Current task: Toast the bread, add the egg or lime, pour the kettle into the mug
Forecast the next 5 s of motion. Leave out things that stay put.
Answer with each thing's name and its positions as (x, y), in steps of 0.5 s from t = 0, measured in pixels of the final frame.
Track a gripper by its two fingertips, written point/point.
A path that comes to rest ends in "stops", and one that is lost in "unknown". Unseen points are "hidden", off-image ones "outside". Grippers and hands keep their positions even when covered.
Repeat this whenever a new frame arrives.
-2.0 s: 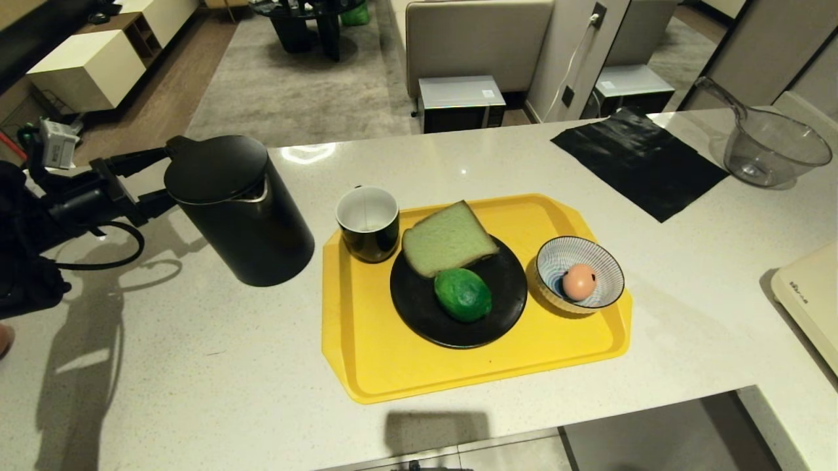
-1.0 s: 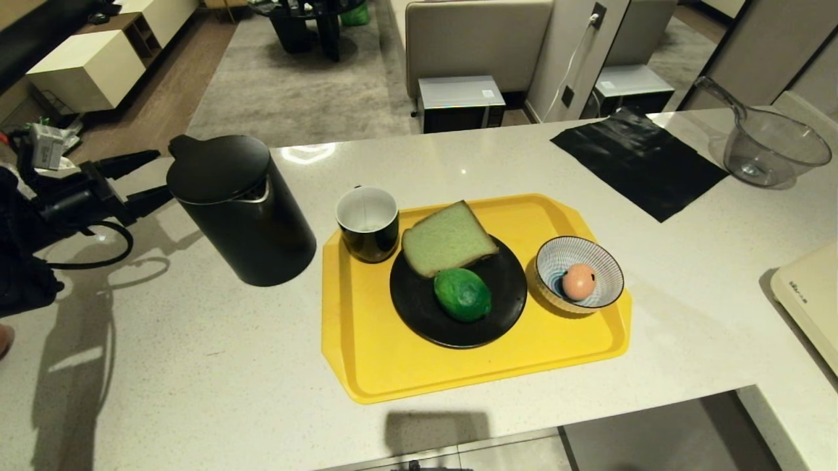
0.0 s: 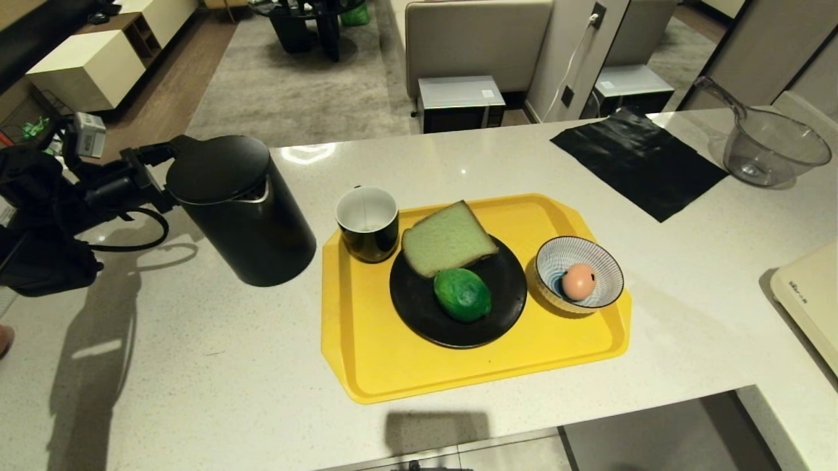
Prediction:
black kettle: (240, 209) (241, 210) (242, 210) (240, 210) (234, 210) (231, 223) (207, 226) (183, 214) (161, 183) (148, 166) (140, 156)
robot's left gripper: (187, 145)/(213, 174) (197, 147)/(222, 172) (205, 145)/(230, 169) (211, 149)/(226, 164) (215, 154)/(221, 161) (215, 176)/(221, 181) (182, 169)/(189, 174) (154, 156)/(162, 161) (130, 124)/(139, 129) (110, 98)/(120, 103) (105, 91)/(115, 95)

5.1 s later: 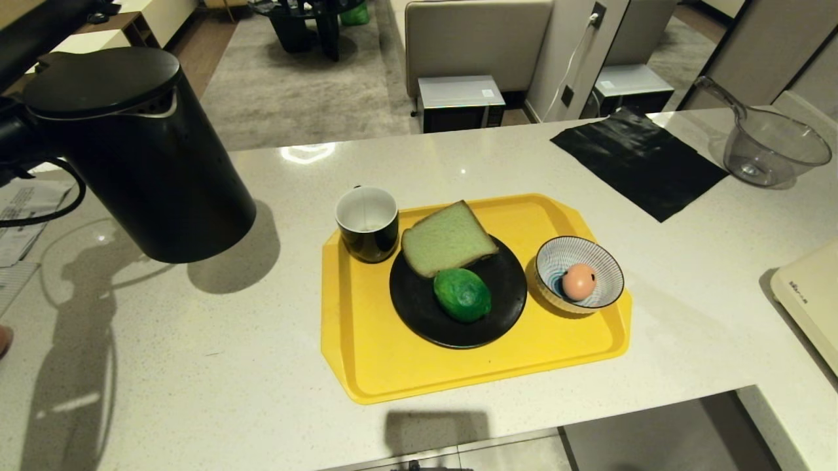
black kettle: (139, 154) (135, 149) (136, 147) (135, 144) (136, 144) (135, 142) (133, 139) (131, 131) (141, 93) (204, 105) (242, 123)
robot's left gripper: (105, 90)/(115, 95) (101, 83)/(112, 88) (102, 81)/(112, 86) (101, 77)/(111, 82) (101, 76)/(111, 81) (101, 75)/(111, 81) (101, 76)/(111, 81) (97, 63)/(107, 68) (110, 26)/(120, 31) (173, 49)/(182, 51) (212, 63)/(221, 68)

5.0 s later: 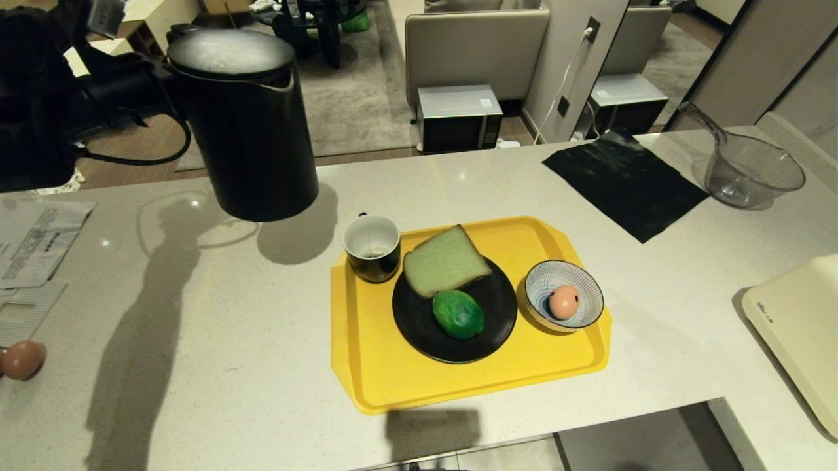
black kettle: (242, 123) (256, 148) (259, 130) (259, 127) (259, 139) (263, 169) (258, 199) (261, 189) (277, 163) (268, 127) (264, 109)
robot's left gripper: (212, 63)/(221, 68) (229, 88)/(238, 95) (225, 76)/(235, 81) (209, 62)/(220, 63) (213, 101)/(225, 103) (223, 112)/(234, 121) (225, 134)/(235, 145) (213, 133)/(224, 145) (225, 101)/(238, 113) (201, 54)/(218, 65) (187, 33)/(205, 45)

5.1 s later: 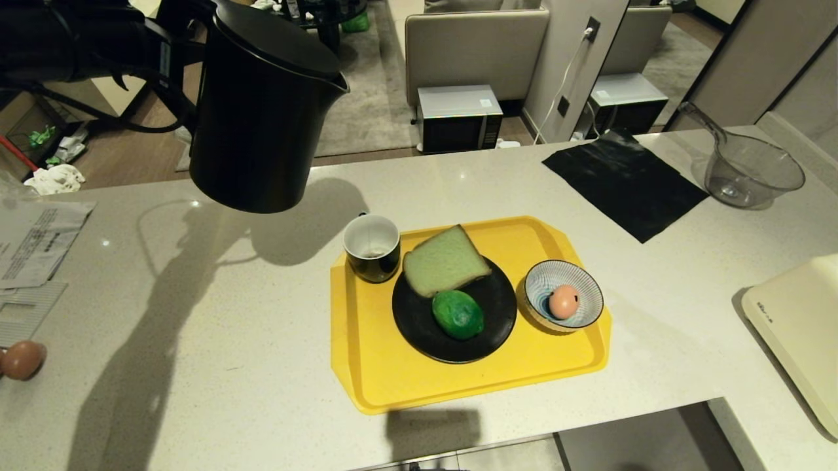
black kettle: (263, 105) (255, 92) (249, 92) (245, 93) (237, 99) (227, 106) (205, 123) (199, 143) (187, 163) (170, 178) (169, 196)
robot's left gripper: (182, 29)/(201, 41) (167, 19)/(187, 30) (161, 18)/(181, 28) (161, 17)/(181, 27) (163, 18)/(183, 28) (161, 22)/(181, 32) (126, 39)/(145, 53) (130, 66)/(148, 81) (116, 82)/(134, 97) (105, 88)/(123, 105) (110, 117)/(125, 133)

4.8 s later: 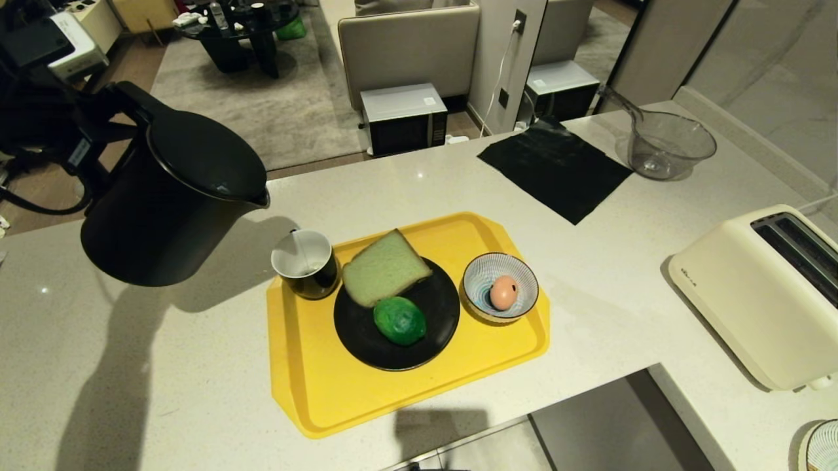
black kettle: (169, 191) (169, 203) (170, 204) (182, 200) (200, 194) (218, 190) (223, 195) (219, 199) (213, 201) (208, 205) (206, 209)
robot's left gripper: (110, 107)/(126, 124) (112, 121)/(127, 138) (118, 122)/(131, 140) (125, 116)/(137, 134) (156, 114)/(167, 132) (180, 111)/(190, 129) (190, 117)/(198, 135) (189, 120)/(196, 138) (185, 119)/(191, 137) (183, 123)/(188, 141) (185, 128)/(190, 146)

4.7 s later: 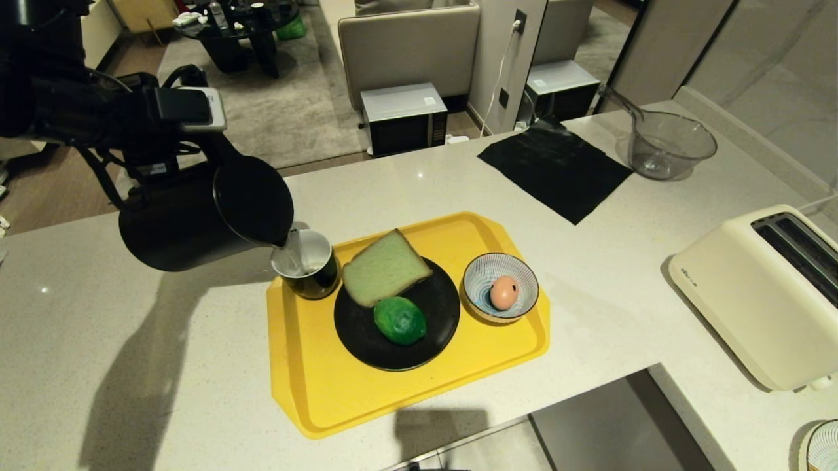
black kettle: (206, 208) (207, 209) (209, 208) (211, 206) (212, 205) (215, 204) (218, 199) (211, 191) (200, 180) (177, 166) (189, 147)
robot's left gripper: (184, 126)/(189, 144) (184, 128)/(189, 147) (183, 128)/(188, 146) (185, 124)/(191, 142) (190, 123)/(195, 142) (191, 122)/(196, 141) (189, 117)/(196, 136) (178, 107)/(186, 127) (164, 94)/(175, 114) (109, 81)/(125, 100) (96, 86)/(119, 97)

